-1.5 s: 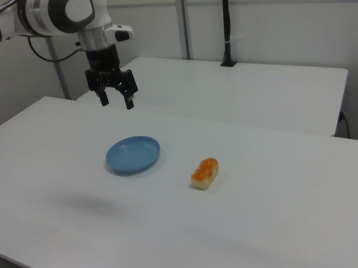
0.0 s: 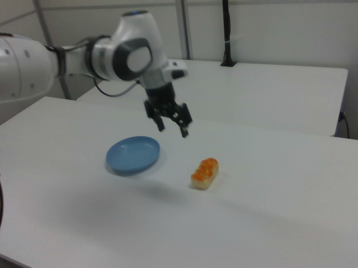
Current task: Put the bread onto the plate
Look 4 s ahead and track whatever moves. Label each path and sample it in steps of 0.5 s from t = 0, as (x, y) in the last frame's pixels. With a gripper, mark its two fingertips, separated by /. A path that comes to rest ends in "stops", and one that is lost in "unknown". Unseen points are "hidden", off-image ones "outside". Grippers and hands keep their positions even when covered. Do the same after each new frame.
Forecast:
orange-topped bread roll: (205, 173) (205, 173) (205, 173) (203, 172) (195, 167) (166, 159) (137, 151) (131, 150) (131, 150)
gripper: (185, 135)/(163, 130) (218, 174)/(196, 168) (217, 171)/(195, 166) (215, 176)/(199, 171) (200, 164)/(192, 162) (154, 139)/(146, 137) (136, 150)/(128, 148) (142, 147)/(125, 143) (133, 123)/(112, 120)

